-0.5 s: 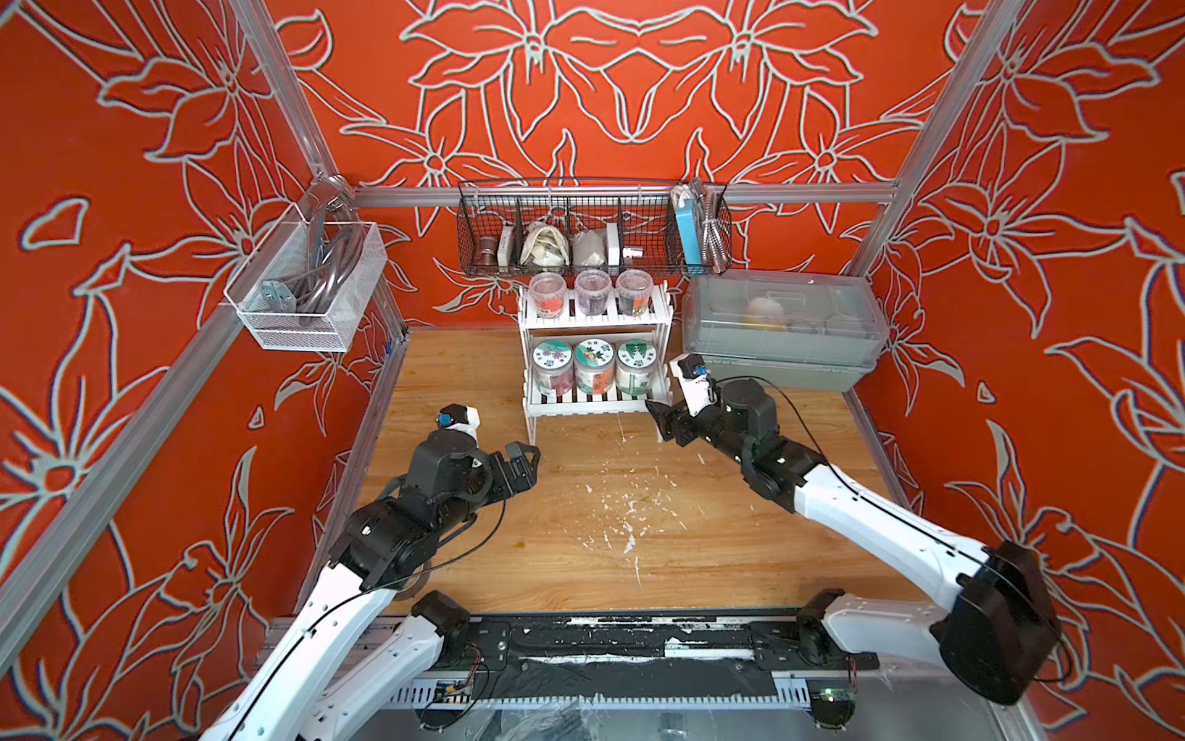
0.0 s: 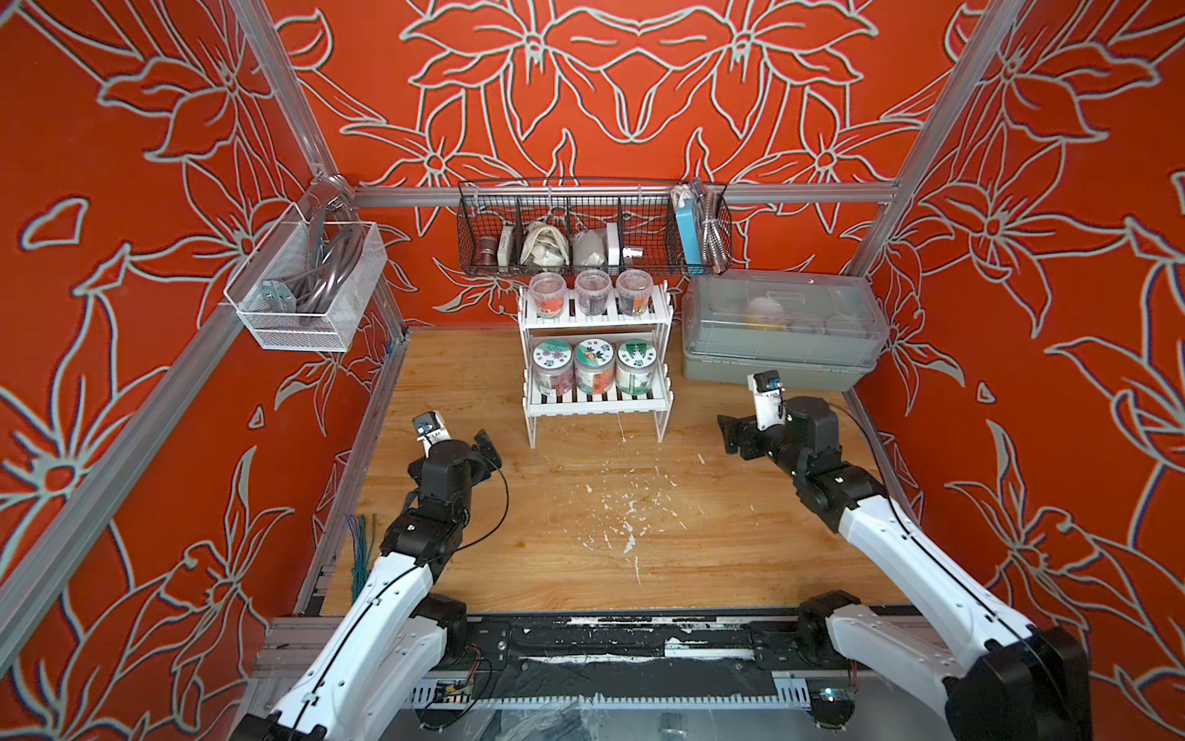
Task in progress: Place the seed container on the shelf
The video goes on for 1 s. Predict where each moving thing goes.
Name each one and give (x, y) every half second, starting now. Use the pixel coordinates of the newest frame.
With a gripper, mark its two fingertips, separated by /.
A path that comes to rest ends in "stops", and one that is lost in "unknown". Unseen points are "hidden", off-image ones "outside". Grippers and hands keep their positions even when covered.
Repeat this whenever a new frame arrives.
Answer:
robot's right gripper: (718, 418)/(760, 407) (755, 427)/(802, 428) (753, 434)/(800, 433)

